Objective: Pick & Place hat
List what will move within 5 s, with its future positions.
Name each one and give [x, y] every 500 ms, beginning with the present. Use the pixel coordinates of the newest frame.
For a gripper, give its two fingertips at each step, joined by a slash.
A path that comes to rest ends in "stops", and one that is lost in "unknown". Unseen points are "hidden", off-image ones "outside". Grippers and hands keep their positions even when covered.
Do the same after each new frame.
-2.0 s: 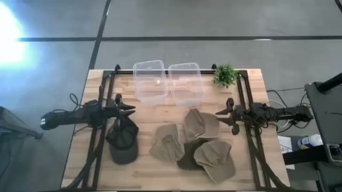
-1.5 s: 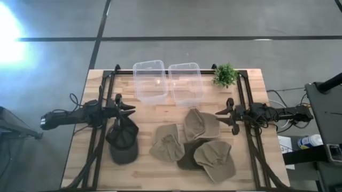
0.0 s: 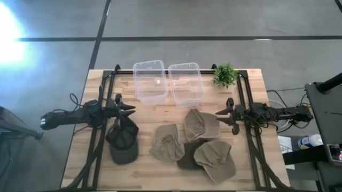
tan cap: [215, 161] [215, 161] [215, 161] [215, 161] [215, 161] [215, 161] [217, 162] [223, 164] [215, 112] [207, 59] [198, 68]
robot's right gripper: [216, 118]/[215, 114] [216, 114]/[215, 114] [217, 123]/[216, 123] [219, 128]/[221, 128] [236, 144]/[240, 141] [230, 160]/[235, 154] [225, 163]/[227, 159] [235, 161]/[235, 161] [215, 118]/[215, 118] [208, 71]/[208, 71] [194, 82]/[194, 82]

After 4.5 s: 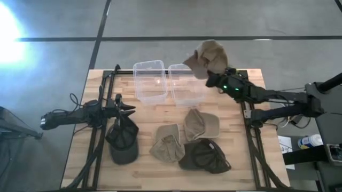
tan cap: [207, 59] [198, 68] [190, 77] [184, 83] [184, 83] [184, 83] [184, 83] [183, 83] [179, 87] [176, 91] [176, 92]
tan cap: [168, 144] [168, 144] [168, 144] [168, 144] [168, 144] [168, 144] [170, 129] [173, 75] [175, 84] stops
clear plastic bin: [150, 83] [150, 83] [149, 83] [149, 83] [149, 83] [149, 83] [149, 83] [148, 83] [144, 84] [139, 84] [139, 84]
clear plastic bin: [186, 85] [184, 85] [183, 85] [182, 85] [182, 85] [182, 85] [182, 85] [181, 86] [176, 87] [173, 90] [174, 90]
robot's left gripper: [134, 107]/[134, 110] [135, 107]/[134, 110] [134, 107]/[134, 110] [131, 104]/[129, 105] [131, 104]/[130, 105] [132, 105]/[131, 106] [134, 106]/[133, 107] [134, 104]/[133, 105] stops
robot's right gripper: [208, 71]/[208, 71] [194, 82]/[194, 82] [180, 86]/[185, 84] [189, 114]/[193, 111] [180, 136]/[184, 133] [173, 140]/[177, 138] [173, 132]/[173, 132] [189, 69]/[189, 69] [186, 86]/[186, 86] [183, 85]/[184, 85] [180, 90]/[186, 88]

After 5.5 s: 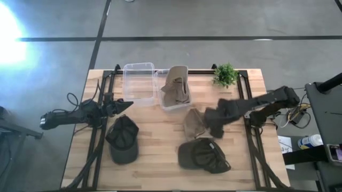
tan cap: [176, 92] [176, 92] [176, 92] [176, 92] [177, 92] [180, 91] [183, 90] stops
tan cap: [175, 84] [175, 84] [175, 84] [175, 84] [176, 84] [178, 84] [181, 84] stops
tan cap: [201, 125] [201, 125] [201, 125] [198, 123] [191, 121] [186, 109] [181, 97] [177, 90] stops
clear plastic bin: [174, 90] [174, 90] [174, 90] [174, 90] [174, 90] [177, 89] [180, 88] stops
robot's left gripper: [133, 103]/[132, 103] [133, 103]/[133, 104] [133, 101]/[132, 102] [133, 102]/[133, 102] [134, 102]/[134, 102] [134, 102]/[134, 102] [134, 102]/[134, 102] [134, 102]/[134, 102] [134, 104]/[134, 104] [134, 120]/[134, 122] [133, 146]/[131, 149]
robot's right gripper: [215, 124]/[217, 118] [218, 138]/[218, 132] [212, 140]/[211, 135] [206, 136]/[206, 132] [202, 134]/[202, 134] [180, 84]/[180, 84] [169, 101]/[169, 101] [172, 98]/[174, 98] [180, 99]/[183, 97] [186, 111]/[188, 107] [188, 114]/[190, 110]

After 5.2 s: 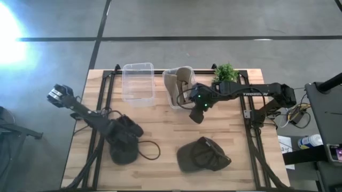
black cap: [123, 140] [123, 140] [121, 141] [118, 145] [138, 141] [140, 104] [136, 70] [139, 74] [146, 86] [148, 89] [148, 89]
clear plastic bin: [138, 84] [138, 84] [138, 84] [138, 84] [138, 84] [138, 84] [138, 84] [141, 84] [145, 86] stops
robot's left gripper: [137, 146]/[134, 148] [142, 144]/[139, 146] [139, 144]/[136, 145] [134, 144]/[133, 144] [146, 133]/[146, 133] [136, 89]/[136, 89] [118, 63]/[118, 63] [129, 69]/[129, 69] [140, 86]/[142, 88] [132, 80]/[137, 83] [134, 84]/[139, 88]
robot's right gripper: [190, 116]/[192, 112] [193, 122]/[195, 118] [194, 124]/[195, 120] [194, 124]/[195, 120] [195, 122]/[195, 119] [199, 109]/[200, 106] [198, 106]/[199, 103] [198, 105]/[199, 102] [213, 118]/[214, 115] [210, 136]/[210, 131] [196, 143]/[195, 136]

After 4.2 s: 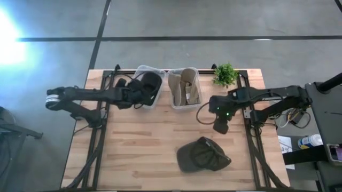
black cap: [148, 89] [148, 89] [148, 89] [148, 89] [148, 89] [149, 89] [152, 90] [155, 91] stops
black cap: [203, 155] [203, 155] [203, 155] [197, 154] [173, 133] [151, 103] [153, 98] [155, 93] [153, 91] stops
clear plastic bin: [147, 87] [147, 87] [147, 87] [147, 87] [147, 87] [148, 87] [152, 89] [155, 90] stops
robot's left gripper: [138, 83]/[142, 85] [132, 80]/[138, 84] [135, 87]/[140, 92] [135, 93]/[139, 98] [128, 100]/[131, 105] [125, 100]/[126, 105] [125, 98]/[126, 104] [125, 98]/[127, 104] [126, 97]/[128, 102] [129, 98]/[131, 103] [135, 101]/[137, 107]
robot's right gripper: [216, 127]/[217, 124] [204, 141]/[203, 135] [193, 148]/[192, 141] [185, 153]/[185, 152] [168, 125]/[168, 125] [151, 70]/[151, 70] [141, 63]/[141, 63] [154, 82]/[154, 81] [158, 86]/[157, 83] [167, 80]/[167, 74] [183, 83]/[184, 77]

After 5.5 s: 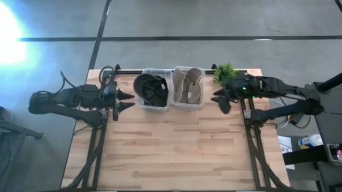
robot's left gripper: [133, 95]/[134, 101] [133, 100]/[132, 106] [134, 107]/[133, 111] [130, 107]/[129, 111] [130, 107]/[129, 112] [131, 108]/[131, 115] [134, 110]/[134, 117] stops
robot's right gripper: [210, 99]/[212, 94] [215, 102]/[216, 98] [216, 107]/[215, 103] [215, 112]/[214, 108] [212, 116]/[212, 112] [212, 116]/[212, 113] [212, 116]/[212, 112] [212, 116]/[212, 113] [212, 116]/[212, 112] [220, 120]/[218, 115] [218, 123]/[217, 117]

